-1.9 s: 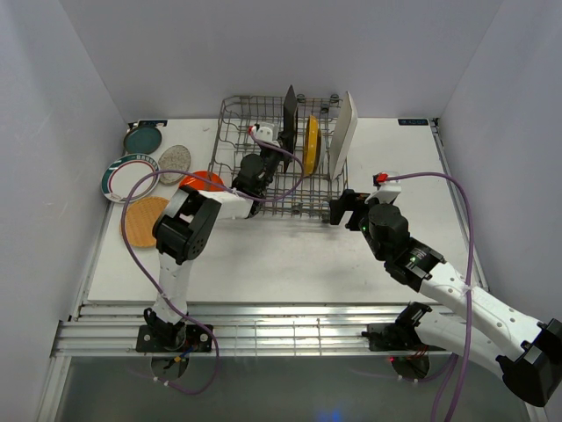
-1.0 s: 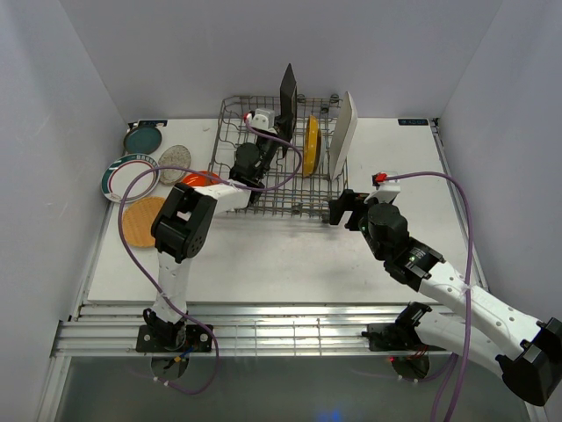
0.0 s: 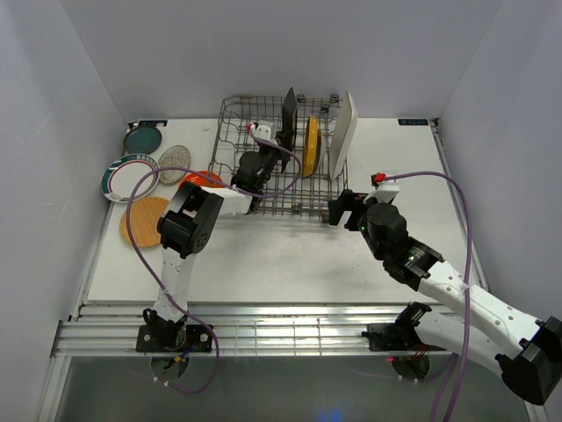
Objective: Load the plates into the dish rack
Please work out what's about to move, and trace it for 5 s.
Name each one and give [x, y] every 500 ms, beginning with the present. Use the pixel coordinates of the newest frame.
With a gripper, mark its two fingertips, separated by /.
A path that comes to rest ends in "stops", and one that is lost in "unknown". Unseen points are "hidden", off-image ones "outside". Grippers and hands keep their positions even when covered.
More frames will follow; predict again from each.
black square plate: [289, 129] [288, 130] [287, 131] [288, 136] [289, 143] [290, 146] stops
left gripper: [285, 134]/[291, 135] [284, 134]/[290, 136] [283, 138]/[289, 139] [283, 144]/[289, 146] [285, 154]/[291, 155] [286, 158]/[292, 160] [286, 165]/[297, 169] [283, 167]/[301, 174] [275, 161]/[297, 171] [260, 157]/[282, 163] [239, 158]/[259, 159]

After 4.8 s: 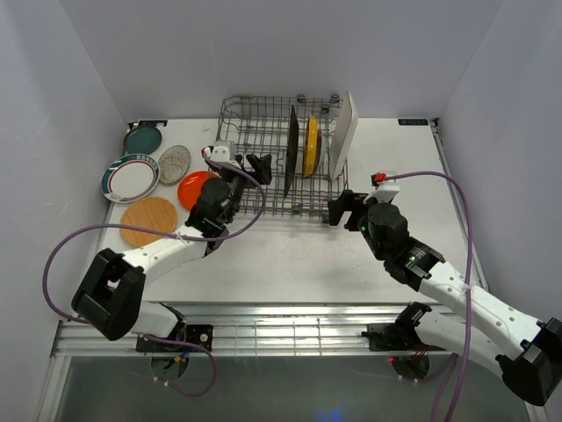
left gripper: [249, 156]/[270, 156] [221, 164]/[237, 165] [193, 172]/[205, 174] [167, 182]/[174, 184] [160, 209]/[167, 213] [159, 227]/[163, 237] [164, 242]/[170, 254] [160, 237]/[169, 251] [159, 233]/[168, 244] [159, 229]/[167, 239] [159, 230]/[166, 237]

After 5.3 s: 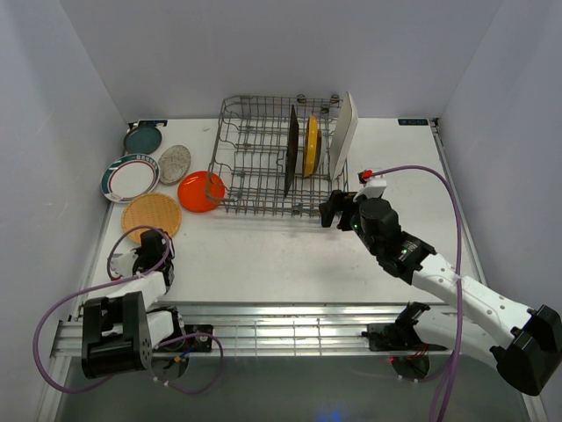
round woven wicker plate: [151, 219] [156, 223] [159, 224] [158, 218] [157, 208] [180, 194] [210, 193] [226, 193] [260, 205] [263, 199] [272, 202]
left gripper: [160, 230]/[165, 236] [160, 235]/[164, 240] [159, 240]/[163, 243] [158, 234]/[160, 237] [155, 226]/[158, 229] [172, 218]/[174, 221] [194, 217]/[196, 220] [206, 216]/[208, 219] [235, 222]/[237, 225] [239, 216]/[240, 219] [245, 218]/[247, 221]
right gripper: [322, 225]/[339, 228] [322, 225]/[339, 228] [319, 226]/[336, 229] [308, 226]/[330, 231] [289, 229]/[311, 239] [282, 230]/[305, 244] [280, 230]/[304, 244] [282, 230]/[304, 244] [285, 226]/[305, 241] [294, 217]/[312, 235] [298, 217]/[312, 230]

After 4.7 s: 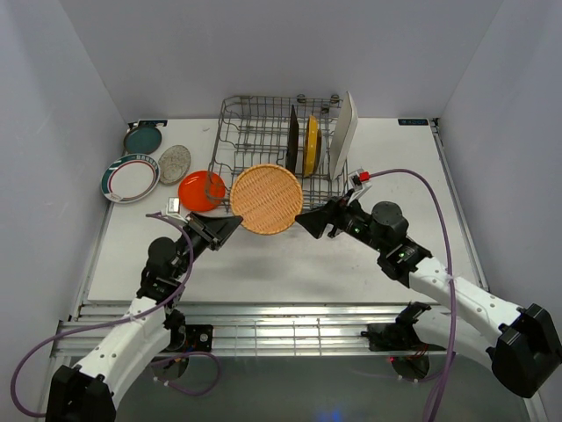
round woven wicker plate: [266, 199] [275, 204] [284, 207] [284, 208] [290, 208] [296, 196] [300, 185] hidden hidden hidden hidden
left gripper: [241, 215]/[242, 219] [248, 219]/[249, 222] [254, 222]/[256, 225] [258, 220]/[253, 229] [257, 220]/[254, 230] [251, 220]/[245, 230] [244, 220]/[234, 232] [236, 220]/[227, 234] [229, 220]/[221, 236] [224, 220]/[217, 237] [224, 220]/[217, 237]
right gripper: [295, 217]/[313, 235] [301, 216]/[312, 227] [306, 215]/[310, 219] [306, 215]/[310, 219] [312, 215]/[315, 219] [316, 204]/[320, 207] [314, 187]/[318, 190] [299, 164]/[303, 167] [283, 142]/[288, 143] [272, 133]/[277, 134] [268, 139]/[273, 139]

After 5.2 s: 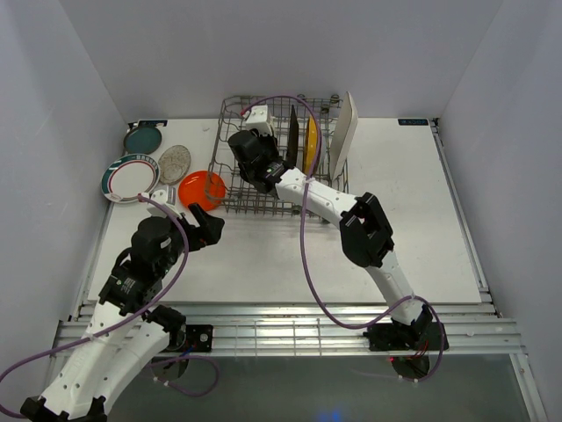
round woven wicker plate: hidden [274, 135] [277, 141] [280, 145] [281, 146] stops
left gripper: [224, 220]/[217, 237] [225, 221]/[218, 238] [226, 222]/[219, 239] [226, 222]/[219, 239] [225, 222]/[218, 239] [225, 222]/[218, 239] [224, 222]/[217, 239] [224, 222]/[217, 239] [224, 219]/[218, 235] [223, 216]/[219, 230] [217, 199]/[214, 211]
right gripper: [268, 141]/[273, 141] [272, 142]/[277, 142] [275, 150]/[280, 150] [278, 153]/[283, 153] [278, 151]/[285, 150] [278, 150]/[286, 148] [272, 148]/[285, 147] [272, 152]/[286, 151] [288, 164]/[301, 164] [305, 178]/[317, 178] [321, 193]/[329, 200]

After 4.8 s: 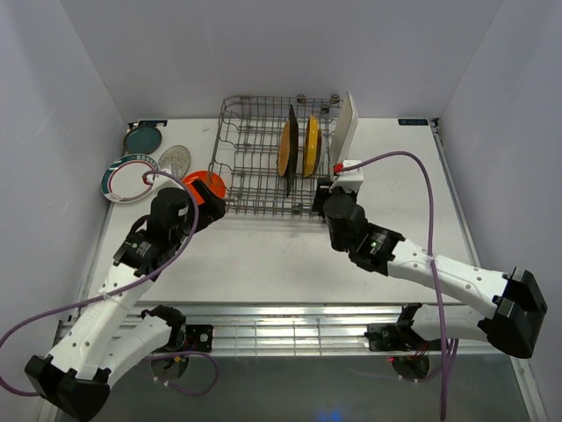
left gripper: [224, 202]/[222, 214] [209, 196]/[204, 207] [188, 197]/[180, 210] [184, 192]/[174, 210] [183, 192]/[172, 213] [179, 188]/[171, 211] [176, 182]/[170, 207] [173, 176]/[169, 200] [170, 171]/[169, 190] [167, 165]/[169, 179] [168, 168]/[172, 179]
right gripper: [316, 186]/[325, 190] [326, 201]/[334, 211] [333, 214]/[343, 229] [334, 217]/[344, 233] [333, 219]/[343, 235] stops

